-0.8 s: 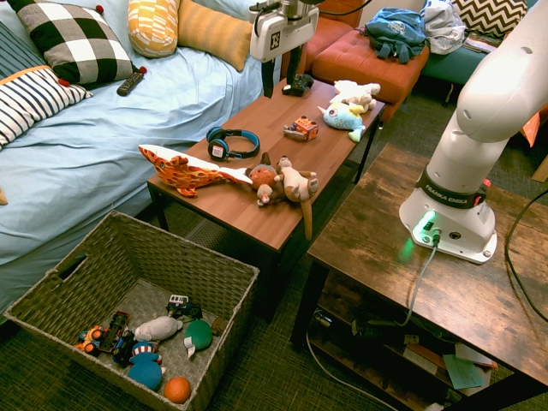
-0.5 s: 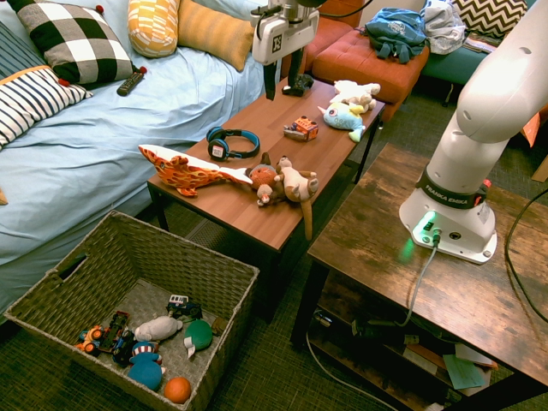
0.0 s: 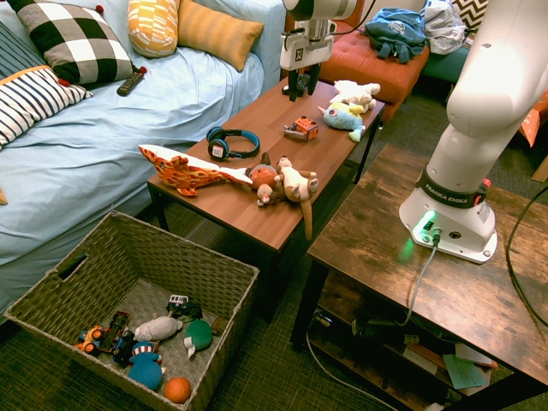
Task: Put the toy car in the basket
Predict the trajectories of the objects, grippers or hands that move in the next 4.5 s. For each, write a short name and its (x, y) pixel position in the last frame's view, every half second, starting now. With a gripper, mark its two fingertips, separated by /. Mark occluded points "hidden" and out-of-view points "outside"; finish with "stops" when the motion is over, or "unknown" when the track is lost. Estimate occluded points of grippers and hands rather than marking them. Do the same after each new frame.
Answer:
orange toy truck: (301, 129) (301, 129) (301, 129) (301, 129) (302, 129) (307, 119) (290, 98) (239, 125) (188, 185) (137, 258)
robot gripper: (292, 102)/(310, 95) (295, 113)/(312, 106) (298, 123)/(314, 116) (295, 130)/(310, 122) (296, 131)/(307, 124) (301, 118)/(311, 111) (282, 97)/(291, 88) (228, 128)/(236, 112) (176, 194)/(185, 170) (143, 182)/(159, 150)

